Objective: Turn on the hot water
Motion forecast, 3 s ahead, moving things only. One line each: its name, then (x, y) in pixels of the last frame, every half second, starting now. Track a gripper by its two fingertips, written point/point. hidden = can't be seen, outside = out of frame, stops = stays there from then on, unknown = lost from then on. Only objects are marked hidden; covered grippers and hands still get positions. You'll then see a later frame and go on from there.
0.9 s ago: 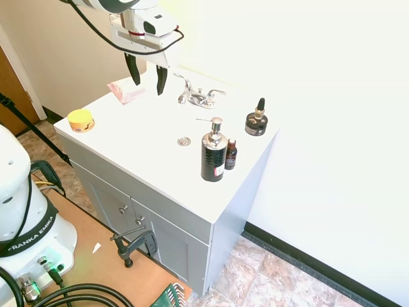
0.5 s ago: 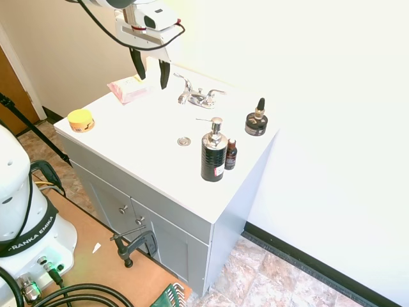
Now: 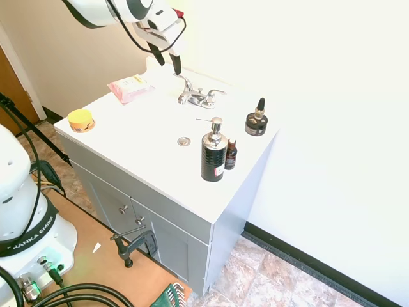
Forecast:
robot gripper: (162, 65)/(178, 74) (178, 65)/(193, 72) (181, 71)/(195, 78) (180, 74)/(195, 81) (178, 77)/(193, 84) (175, 80)/(192, 86) (173, 82)/(190, 88)

